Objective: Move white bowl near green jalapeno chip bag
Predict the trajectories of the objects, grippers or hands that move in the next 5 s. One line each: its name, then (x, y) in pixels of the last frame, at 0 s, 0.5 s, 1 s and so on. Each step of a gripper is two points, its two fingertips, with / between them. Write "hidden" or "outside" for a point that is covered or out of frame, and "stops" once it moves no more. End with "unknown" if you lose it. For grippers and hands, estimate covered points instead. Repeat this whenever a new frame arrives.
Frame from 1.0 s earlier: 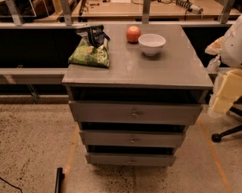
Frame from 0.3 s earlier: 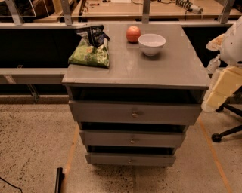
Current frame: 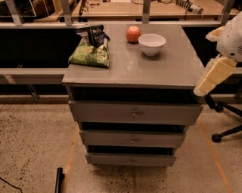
white bowl: (152, 44) (152, 44) (152, 44) (152, 44) (152, 44) (152, 44) (152, 44) (152, 44) (151, 44) (138, 37) (131, 43)
robot gripper: (198, 93)/(207, 37) (187, 76)/(202, 30) (176, 66)/(194, 25) (166, 59)/(183, 21) (156, 52)/(172, 17) (149, 55)/(163, 24) (141, 57)/(154, 31) (142, 55)/(152, 36) (144, 47)/(148, 39) (134, 45)/(139, 35) (128, 49)/(133, 39)

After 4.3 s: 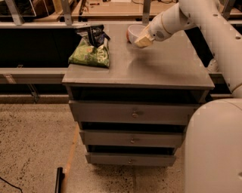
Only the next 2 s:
white bowl: (140, 35) (133, 41) (126, 46) (122, 50) (121, 51)
robot gripper: (136, 43)/(141, 33) (130, 48)/(135, 38) (124, 53)/(128, 42) (122, 58)/(125, 41) (127, 65)/(130, 31)

